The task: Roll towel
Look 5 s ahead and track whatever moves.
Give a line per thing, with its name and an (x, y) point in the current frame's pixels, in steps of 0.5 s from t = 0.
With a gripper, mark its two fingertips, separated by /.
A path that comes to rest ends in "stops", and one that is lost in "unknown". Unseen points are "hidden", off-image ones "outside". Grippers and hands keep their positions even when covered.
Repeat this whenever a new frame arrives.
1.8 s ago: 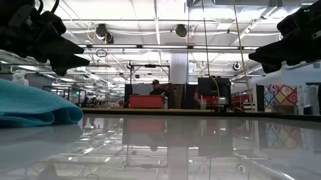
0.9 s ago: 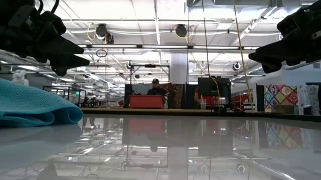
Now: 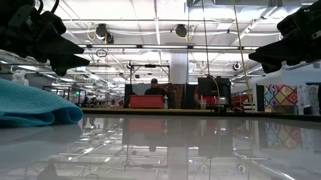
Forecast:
robot's left gripper: (89, 62)/(83, 51) (89, 62)/(83, 51) (89, 62)/(83, 51) (89, 62)/(83, 51) (90, 59)/(83, 50) (93, 44)/(86, 35) (95, 31)/(89, 17) (98, 20)/(93, 6) (97, 33)/(89, 18) (50, 85)/(27, 73) (29, 107)/(20, 106)

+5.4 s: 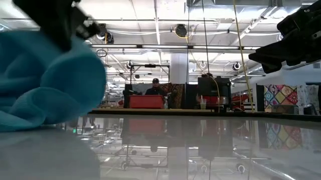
blue towel: (46, 81) (88, 75) (171, 67) (154, 77) (165, 75) (165, 74) (165, 74) (164, 73) (171, 59) (204, 42) (208, 67)
robot's left gripper: (74, 49)/(74, 49) outside outside (152, 26)/(152, 26) (160, 17)/(160, 17) (164, 14)/(164, 14) (162, 16)/(162, 16) (160, 16)/(160, 16) outside outside (156, 3)/(156, 3)
robot's right gripper: (256, 52)/(249, 57) (256, 52)/(249, 56) (254, 39)/(248, 46) (260, 73)/(251, 80) (246, 82)/(237, 90) (216, 107)/(211, 109) (204, 123)/(202, 123) (205, 123)/(205, 123) (244, 57)/(244, 57) outside (305, 11)/(305, 11)

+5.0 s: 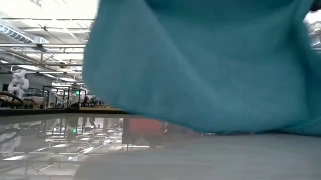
blue towel: (208, 64) (213, 103) (218, 116) (218, 116) (220, 116) (220, 116) (219, 116) (218, 116) (218, 116) (216, 114) (210, 112)
robot's left gripper: outside (146, 69)/(148, 69) (151, 82)/(151, 80) (155, 117)/(154, 121) (158, 120)/(159, 123) (161, 110)/(161, 111) (158, 116)/(158, 117) (157, 120)/(157, 120) (156, 114)/(156, 114) (153, 108)/(153, 108) (155, 95)/(155, 95)
robot's right gripper: (314, 1)/(314, 1) (268, 78)/(267, 78) (261, 98)/(261, 98) (259, 97)/(259, 97) (257, 97)/(257, 97) (257, 97)/(257, 97) (257, 97)/(257, 97) (256, 96)/(256, 96) (264, 99)/(264, 99) (267, 100)/(266, 100) (264, 100)/(261, 99)

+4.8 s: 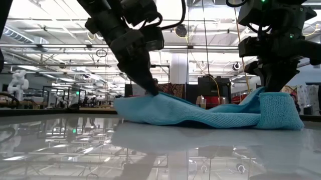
blue towel: (212, 112) (208, 112) (206, 113) (205, 113) (204, 112) (202, 112) (197, 110) (191, 109) (182, 108) (177, 107) (191, 100)
robot's left gripper: (156, 94)/(156, 94) (153, 96)/(153, 96) (152, 97)/(152, 97) (152, 97)/(152, 97) (153, 97)/(153, 97) (151, 92)/(151, 92) (140, 96)/(140, 96) (137, 71)/(137, 71) (126, 72)/(126, 72) (127, 67)/(127, 67) (126, 67)/(126, 67)
robot's right gripper: (266, 100)/(266, 100) (263, 100)/(254, 97) (255, 91)/(249, 88) (200, 54)/(196, 60) (176, 101)/(175, 101) (172, 122)/(172, 122) (181, 108)/(180, 108) (237, 102)/(235, 99) (231, 109)/(232, 107) (217, 106)/(220, 105) (221, 120)/(222, 119)

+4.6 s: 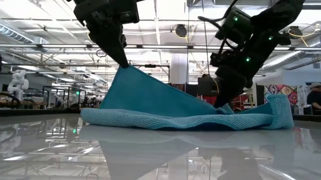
blue towel: (176, 107) (195, 98) (213, 90) (232, 81) (225, 65) (216, 53) (209, 96) (212, 108) (220, 106) (221, 121) (221, 121)
robot's left gripper: (127, 67)/(127, 67) (126, 67)/(126, 67) (117, 74)/(116, 74) (110, 69)/(110, 69) (111, 57)/(111, 57) outside (126, 68)/(126, 68) (128, 70)/(127, 70) (114, 71)/(113, 71) (123, 96)/(109, 103) (149, 64)/(143, 67)
robot's right gripper: (216, 107)/(219, 106) (222, 119)/(223, 118) (234, 77)/(234, 77) (262, 20)/(262, 20) outside outside (273, 74)/(273, 74) (295, 82)/(294, 82) outside outside outside

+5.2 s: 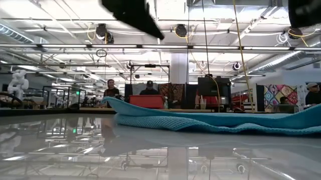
robot's left gripper: (164, 38)/(164, 38) (178, 4)/outside outside outside outside outside outside outside (182, 10)/(185, 2) (167, 52)/(161, 46) (164, 96)/(154, 94)
robot's right gripper: outside/(311, 12) outside outside outside outside outside outside outside outside outside outside/(311, 11)

